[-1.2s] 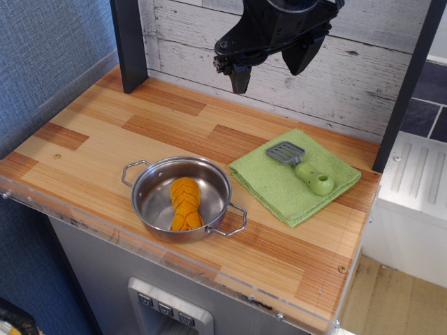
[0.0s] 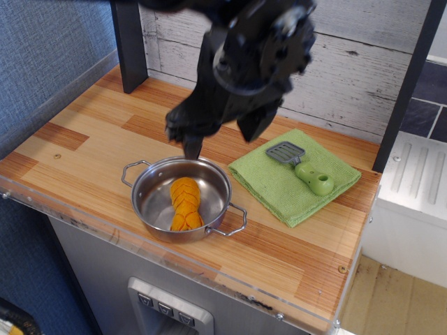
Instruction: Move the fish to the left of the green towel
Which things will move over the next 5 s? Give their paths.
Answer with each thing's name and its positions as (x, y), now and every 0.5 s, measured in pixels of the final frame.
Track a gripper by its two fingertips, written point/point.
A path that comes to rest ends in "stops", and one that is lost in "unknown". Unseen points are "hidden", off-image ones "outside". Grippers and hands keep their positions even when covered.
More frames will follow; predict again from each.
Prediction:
orange toy fish: (186, 204) (188, 204) (189, 205) (191, 206) (197, 206) (206, 197) (215, 157) (224, 119) (234, 118) (238, 125) (241, 128)
black robot gripper: (191, 158)/(250, 140) (183, 176)/(239, 163) (174, 195)/(229, 186) (166, 214)/(218, 209) (181, 210)/(216, 205) (191, 197)/(217, 190) (199, 157)/(225, 149) (208, 122)/(231, 112) (218, 122)/(240, 110) (223, 132)/(249, 116) (223, 141)/(254, 121)

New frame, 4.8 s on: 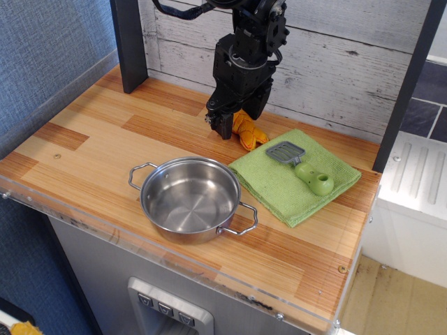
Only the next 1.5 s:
black robot gripper: (226, 137)/(254, 119) (221, 139)/(253, 116) (224, 105)/(256, 77) (212, 82)/(245, 52)

